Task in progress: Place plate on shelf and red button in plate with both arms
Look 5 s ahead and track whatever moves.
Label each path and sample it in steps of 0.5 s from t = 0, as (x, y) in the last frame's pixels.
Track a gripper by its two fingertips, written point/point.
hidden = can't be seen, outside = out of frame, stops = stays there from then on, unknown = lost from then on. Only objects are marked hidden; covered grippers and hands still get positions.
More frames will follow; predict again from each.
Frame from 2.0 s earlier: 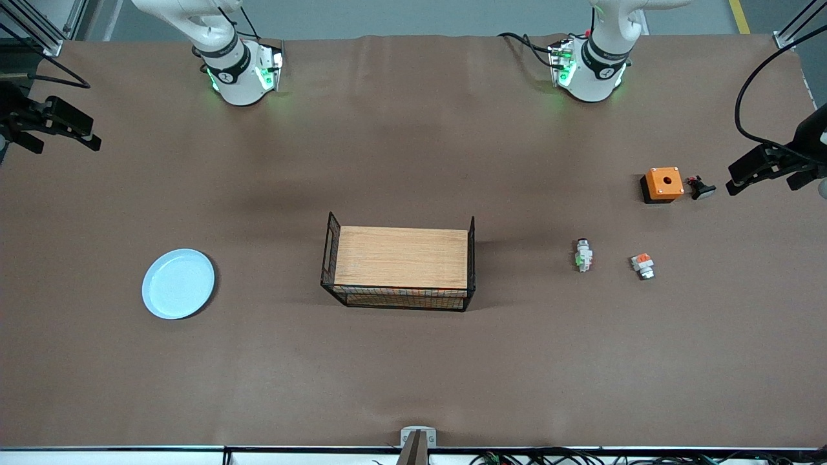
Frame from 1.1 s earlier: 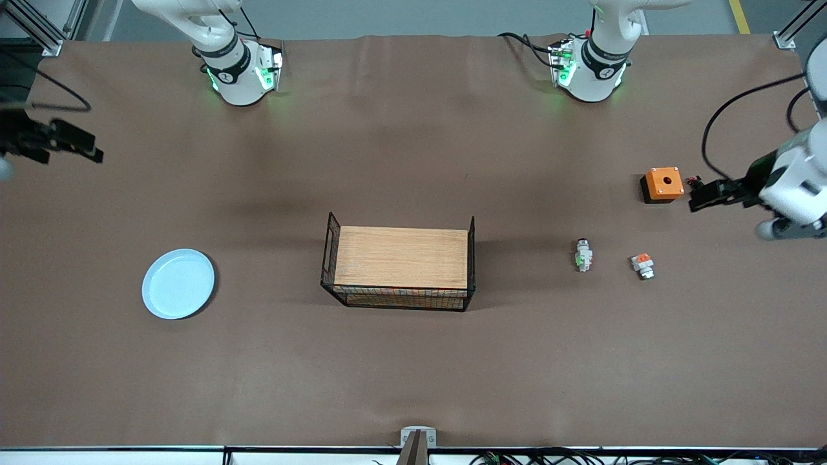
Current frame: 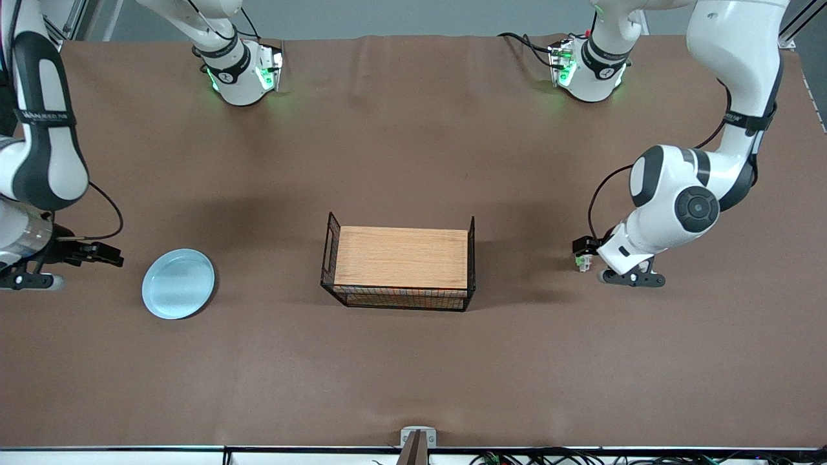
light blue plate: (178, 284) (178, 284) (177, 284) (173, 284) (170, 284) (153, 256) (146, 203) (256, 187) (342, 197) (371, 226) (382, 242)
red button with white-green body: (584, 254) (584, 254) (584, 254) (585, 256) (590, 261) (607, 253) (606, 238) (587, 223) (550, 198) (497, 181) (467, 203)
robot's left gripper: (579, 253)/(615, 257) (567, 260)/(599, 264) (569, 257)/(591, 260) (575, 259)/(587, 260) (584, 265)/(596, 266) (601, 257)/(615, 258) (599, 240)/(614, 240) (580, 228)/(595, 226) (541, 209)/(553, 200) (496, 195)/(504, 182) (472, 217)/(474, 202)
robot's right gripper: (80, 262)/(119, 263) (109, 281)/(144, 283) (123, 283)/(155, 284) (135, 287)/(147, 287) (132, 283)/(134, 283) (112, 249)/(113, 250) (106, 178)/(107, 179) (229, 145)/(230, 146) (335, 155)/(335, 156) (369, 185)/(369, 187) (382, 204)/(382, 205)

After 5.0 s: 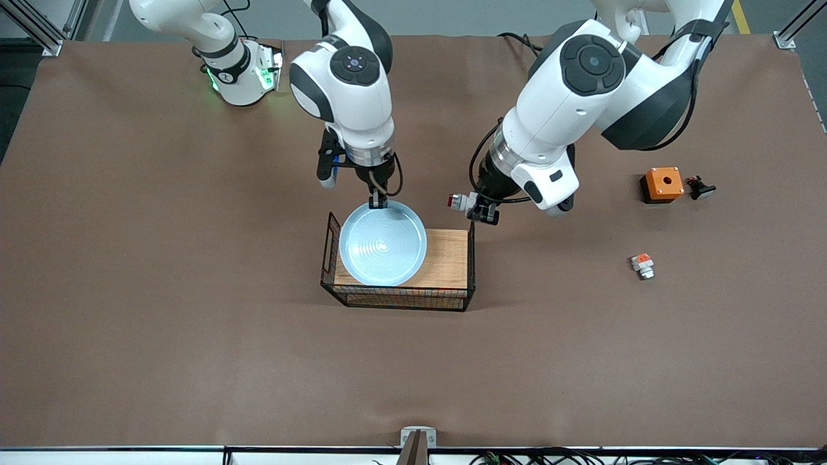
red button with white-green body: (467, 204) (467, 212) (468, 213) (468, 213) (456, 212) (430, 216) (407, 230) (397, 242) (394, 248) stops
robot's left gripper: (472, 217)/(473, 202) (472, 225)/(472, 209) (472, 226)/(473, 211) (473, 227)/(473, 212) (462, 223)/(462, 208) (436, 225)/(436, 210) (410, 241)/(410, 228) (401, 251)/(402, 238) (399, 257)/(400, 244) (401, 260)/(401, 246) (402, 274)/(402, 237)
robot's right gripper: (383, 204)/(383, 205) (393, 209)/(393, 211) (395, 210)/(394, 221) (394, 198)/(393, 232) (347, 193)/(365, 228) (223, 201)/(262, 226) (92, 201)/(141, 211) (28, 198)/(78, 202) (19, 192)/(71, 197) (20, 149)/(73, 157) (25, 133)/(79, 139)

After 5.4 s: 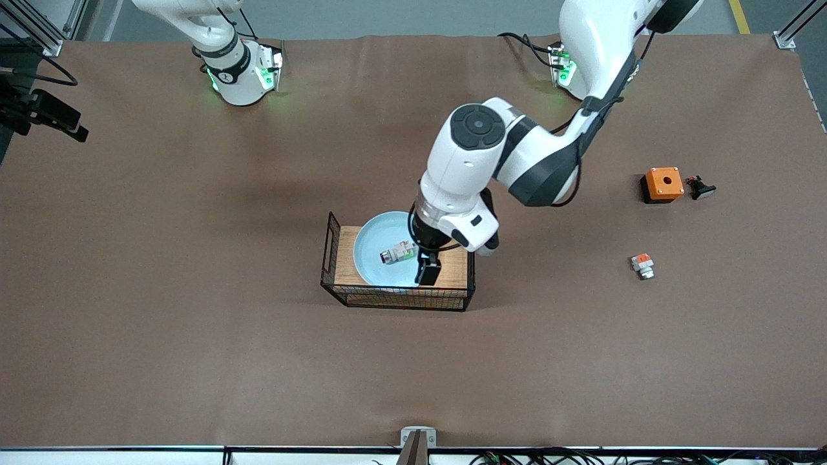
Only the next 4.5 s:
robot's left gripper: (419, 280)/(418, 240) (461, 258)/(471, 216) (552, 228)/(577, 193) (629, 198)/(671, 182) (684, 196)/(730, 186) (713, 210)/(761, 202) (703, 216)/(751, 210) (705, 218)/(753, 211) (710, 217)/(758, 210) (727, 190)/(778, 183)

